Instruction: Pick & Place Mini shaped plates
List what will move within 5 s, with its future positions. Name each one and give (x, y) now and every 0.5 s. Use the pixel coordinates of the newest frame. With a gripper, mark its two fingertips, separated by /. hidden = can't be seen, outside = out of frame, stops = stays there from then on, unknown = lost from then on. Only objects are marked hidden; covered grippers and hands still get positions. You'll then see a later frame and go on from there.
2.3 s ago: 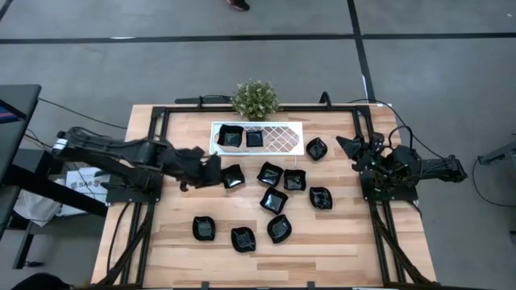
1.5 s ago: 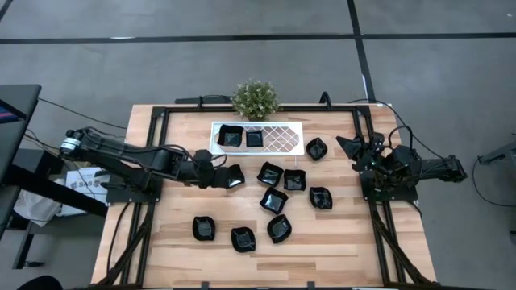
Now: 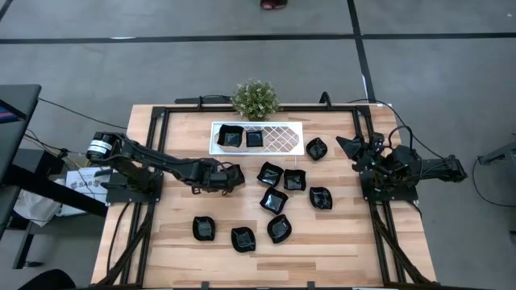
black wavy square plate: (232, 176) (233, 176) (234, 176) (235, 180) (236, 184) (232, 180) (224, 147) (227, 126) (231, 127) (233, 131) (233, 132)
robot's left gripper: (222, 184)/(226, 184) (223, 185)/(226, 184) (225, 184)/(228, 184) (228, 188)/(230, 188) (229, 194)/(230, 194) (226, 190)/(226, 190) (222, 155)/(222, 155) (222, 133)/(222, 133) (224, 136)/(224, 136) stops

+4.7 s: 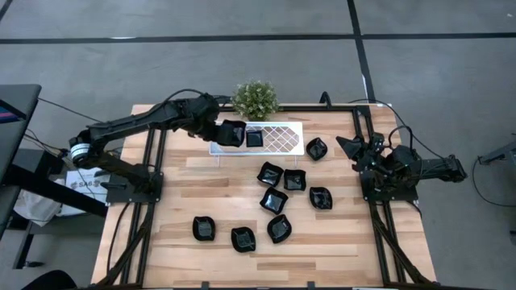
robot's left gripper: (224, 139)/(224, 139) (222, 140)/(222, 140) (221, 140)/(223, 140) (214, 134)/(217, 134) (213, 166)/(217, 166) (235, 193)/(239, 193) (263, 202)/(266, 202) (263, 200)/(266, 200) (262, 191)/(266, 191) (262, 194)/(266, 195) (262, 201)/(265, 201)

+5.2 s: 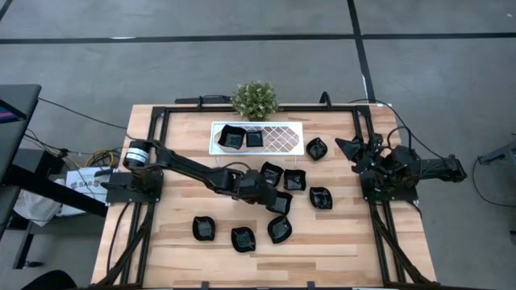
black wavy square plate: (279, 202) (279, 202) (279, 202) (279, 202) (277, 202) (271, 197) (246, 175) (241, 155) (235, 135) stops
robot's left gripper: (263, 199)/(266, 199) (265, 197)/(269, 197) (266, 198)/(270, 199) (266, 200)/(270, 201) (267, 202)/(269, 202) (263, 203)/(263, 203) (229, 169)/(229, 169) (216, 129)/(216, 129) (222, 131)/(222, 131) (224, 135)/(224, 135) (224, 135)/(224, 135)

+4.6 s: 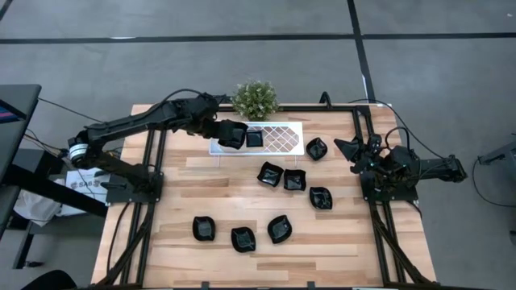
robot's left gripper: (224, 134)/(224, 134) (223, 134)/(224, 134) (217, 126)/(220, 126) (205, 127)/(208, 128) (196, 138)/(199, 139) (191, 136)/(193, 137) stops
robot's right gripper: (334, 140)/(334, 140) (334, 140)/(334, 140) (334, 140)/(334, 140) (332, 146)/(332, 146) (322, 155)/(322, 155) (313, 173)/(313, 173) (303, 184)/(304, 184) (299, 184)/(305, 182) (299, 184)/(304, 183) stops

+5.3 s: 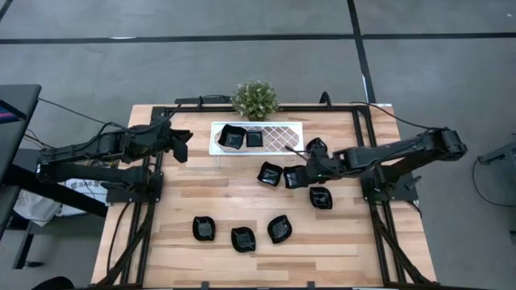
black wavy square plate: (295, 177) (292, 184) (283, 172) (279, 146) (259, 126) (239, 106) (234, 105) (232, 103) (232, 108) stops
robot's left gripper: (191, 132)/(193, 134) (191, 131)/(194, 134) (192, 131)/(194, 133) (200, 130)/(202, 133) (210, 124)/(215, 129) (214, 117)/(221, 122) (213, 108)/(220, 113) (215, 105)/(221, 111) (218, 107)/(224, 114) stops
robot's right gripper: (303, 178)/(303, 178) (302, 184)/(302, 184) (290, 174)/(290, 174) (288, 145)/(288, 145) (273, 119)/(273, 119) (253, 104)/(253, 104) (245, 105)/(245, 105) (248, 103)/(248, 103) (249, 106)/(249, 106) (246, 106)/(246, 106) (243, 108)/(243, 108)

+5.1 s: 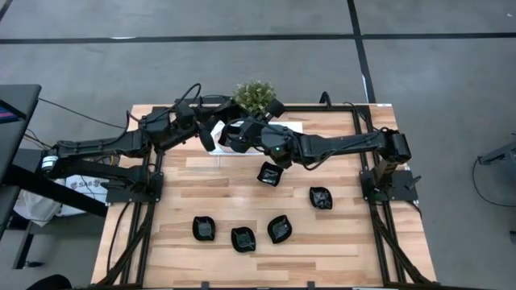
black wavy square plate: (229, 110) (230, 114) (223, 109) (222, 123) (230, 130) (232, 132) stops
robot's left gripper: (220, 110)/(223, 114) (221, 111)/(221, 111) (213, 99)/(213, 99) (212, 116)/(212, 116) (226, 123)/(226, 123) (224, 128)/(224, 128) (225, 130)/(225, 130) (224, 129)/(225, 130) (212, 117)/(216, 117) (200, 116)/(203, 119) (194, 121)/(197, 124)
robot's right gripper: (243, 108)/(243, 108) (240, 110)/(242, 108) (232, 126)/(239, 117) (267, 118)/(274, 110) (309, 107)/(316, 102) (320, 115)/(326, 111) (318, 115)/(324, 111) (317, 115)/(324, 111) (314, 118)/(321, 114) (296, 157)/(300, 152) (290, 176)/(296, 174)

